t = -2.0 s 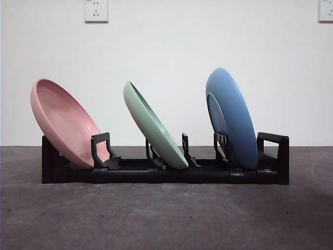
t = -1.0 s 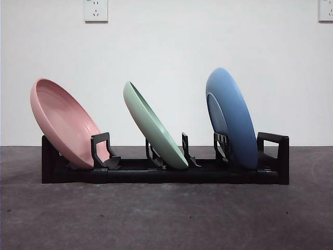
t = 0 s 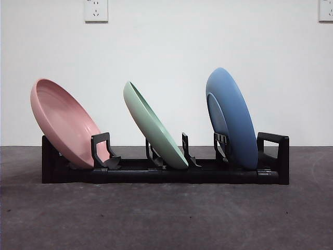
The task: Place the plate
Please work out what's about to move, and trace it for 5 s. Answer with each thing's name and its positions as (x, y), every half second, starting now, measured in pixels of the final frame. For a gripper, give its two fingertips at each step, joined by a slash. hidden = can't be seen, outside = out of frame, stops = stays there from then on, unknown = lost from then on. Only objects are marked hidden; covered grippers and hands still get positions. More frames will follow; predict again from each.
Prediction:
blue plate: (232, 118) (232, 118) (232, 118) (232, 118) (230, 98) (257, 43) (267, 47) (201, 98) (162, 191) (171, 205) (171, 205)
right gripper: outside outside (231, 33)/(247, 49) (212, 72)/(225, 78) (212, 53)/(217, 54) outside outside (181, 65)/(187, 58) (131, 203)/(136, 192) (115, 176)/(128, 169) (167, 43)/(198, 53)

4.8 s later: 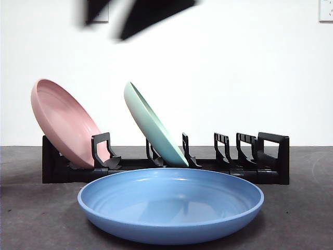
pink plate: (70, 124) (70, 124) (70, 124) (68, 124) (64, 112) (47, 68) (36, 47) (36, 115) (75, 159) (120, 183) (160, 193)
left gripper: outside (1, 33)/(29, 22) (29, 73)/(62, 74) (34, 80)/(52, 81) (36, 74)/(41, 76) (12, 33)/(18, 33) outside outside (0, 146)/(3, 139) (39, 166)/(47, 162) (77, 184)/(85, 179)
right gripper: (86, 24)/(121, 39) (302, 75)/(325, 78) (315, 77)/(332, 80) (317, 78)/(332, 81) stops

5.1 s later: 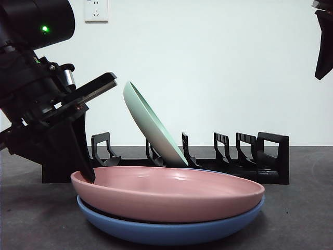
green plate: (155, 126) (155, 126) (155, 126) (155, 126) (155, 126) (155, 126) (153, 109) (142, 23) (159, 48) (162, 119) (166, 173)
left gripper: (85, 187)/(93, 182) (41, 190)/(93, 169) outside outside outside outside outside outside outside outside outside
right gripper: (318, 79)/(332, 82) (319, 80)/(332, 82) (313, 79)/(329, 82) (203, 33)/(221, 46) (138, 61)/(157, 74) (122, 87)/(136, 88) (125, 70)/(130, 69) outside outside outside (159, 180)/(164, 164)

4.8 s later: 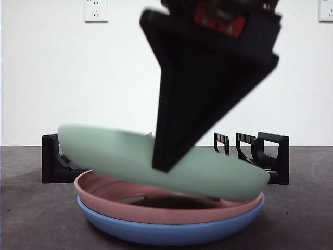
green plate: (163, 164) (172, 187) stops
right gripper: (160, 170)/(164, 157) (156, 197)/(162, 175) outside outside outside outside outside outside outside outside outside

